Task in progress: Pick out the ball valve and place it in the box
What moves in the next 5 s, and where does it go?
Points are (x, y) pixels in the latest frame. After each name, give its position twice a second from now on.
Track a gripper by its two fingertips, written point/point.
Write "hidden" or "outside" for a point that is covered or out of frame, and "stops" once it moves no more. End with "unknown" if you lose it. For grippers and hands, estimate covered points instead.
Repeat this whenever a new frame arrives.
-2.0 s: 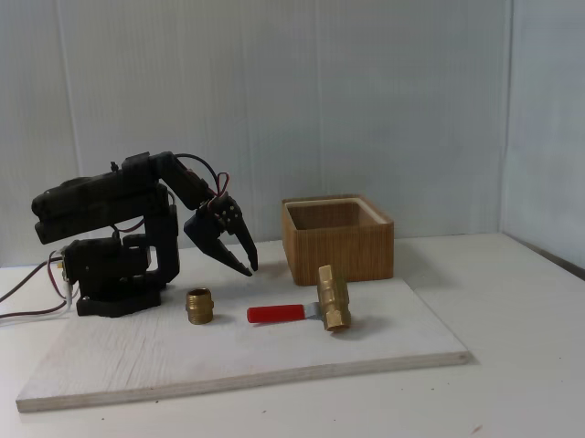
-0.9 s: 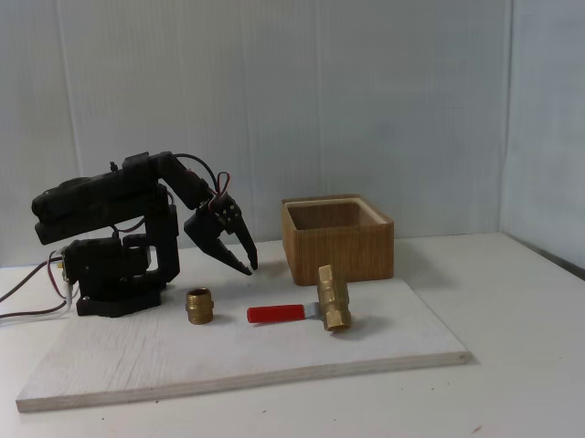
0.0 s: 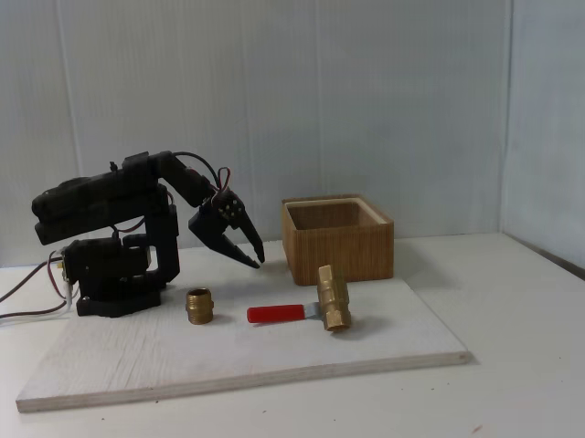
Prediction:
gripper: (261, 268)/(261, 267) (272, 221)/(272, 220) (265, 159)/(265, 159) (265, 119)/(265, 119) (288, 124)/(288, 124) (302, 164)/(302, 164) (312, 211)/(312, 211) (312, 236)/(312, 236) (312, 259)/(312, 259) (295, 271)/(295, 271) (295, 261)/(300, 250)

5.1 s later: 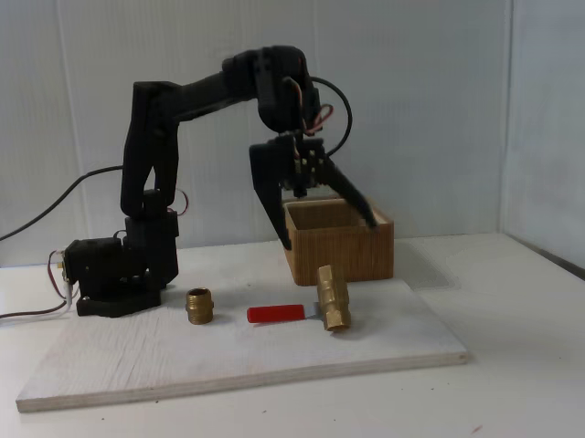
brass ball valve with red handle: (313, 304) (313, 304) (313, 304) (313, 304) (312, 304) (306, 304) (298, 306) (292, 308) stops
gripper: (294, 255)/(301, 241) (289, 274)/(297, 257) (301, 285)/(307, 267) (308, 281)/(313, 264) (297, 304)/(302, 287) (301, 305)/(303, 297) (301, 305)/(303, 298) (300, 306)/(301, 302) (300, 306)/(303, 294) (291, 303)/(296, 287) (280, 308)/(286, 290)

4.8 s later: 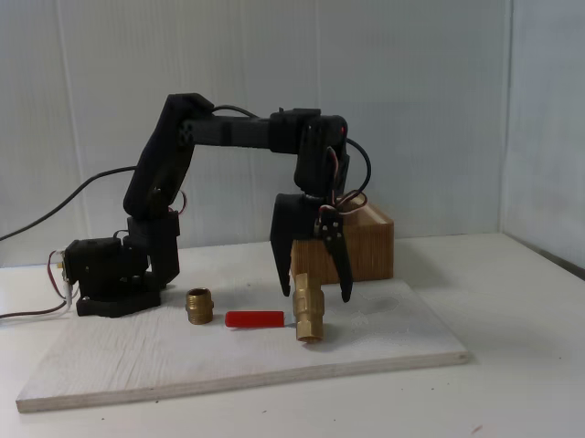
brass ball valve with red handle: (290, 311) (290, 311) (290, 311) (290, 311) (290, 311) (290, 311) (289, 311) (287, 309) (294, 287) (324, 242) (339, 179)
gripper: (286, 304)/(291, 287) (275, 312)/(281, 294) (285, 321)/(290, 303) (287, 325)/(292, 307) (288, 332)/(293, 313) (287, 336)/(290, 325) (287, 336)/(289, 327) (288, 331)/(290, 323) (299, 306)/(301, 299) (327, 265)/(326, 260) (350, 195)/(348, 194)

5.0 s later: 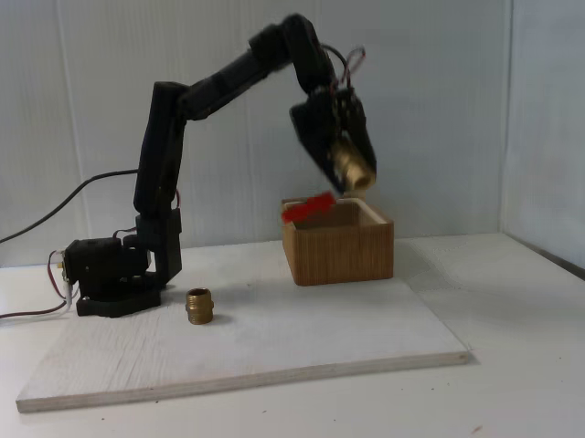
brass ball valve with red handle: (339, 179) (346, 151) (350, 159) (340, 173) (335, 182) (338, 182) (340, 183) (336, 186) (333, 209) (331, 216) (329, 222)
wooden box: (337, 240) (337, 240) (337, 240) (337, 240) (335, 241) (330, 243) (325, 245) stops
gripper: (350, 195)/(348, 194) (360, 163)/(355, 162) (362, 166)/(355, 165) (353, 192)/(347, 191) (345, 193)/(338, 192) (342, 210)/(338, 208) (353, 196)/(347, 194) (346, 198)/(338, 198) (337, 227)/(328, 225) (329, 248)/(320, 246) (330, 251)/(321, 249)

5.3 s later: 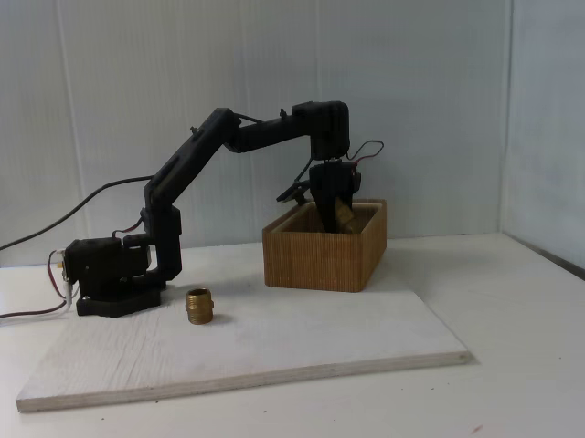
gripper: (333, 242)/(324, 240) (333, 243)/(324, 241) (333, 243)/(323, 241) (334, 241)/(320, 239) (334, 242)/(318, 239) (338, 227)/(319, 225) (338, 222)/(314, 220) (344, 182)/(331, 182) (347, 158)/(347, 158) (281, 157)/(281, 156) (263, 184)/(263, 184)

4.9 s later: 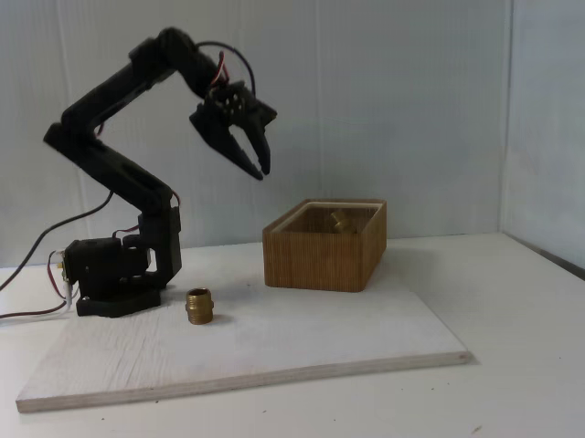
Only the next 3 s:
gripper: (265, 179)/(265, 178) (249, 206)/(249, 206) (250, 245)/(250, 245) (254, 274)/(254, 274) (250, 288)/(250, 288) (245, 292)/(245, 292) (243, 294)/(243, 294)

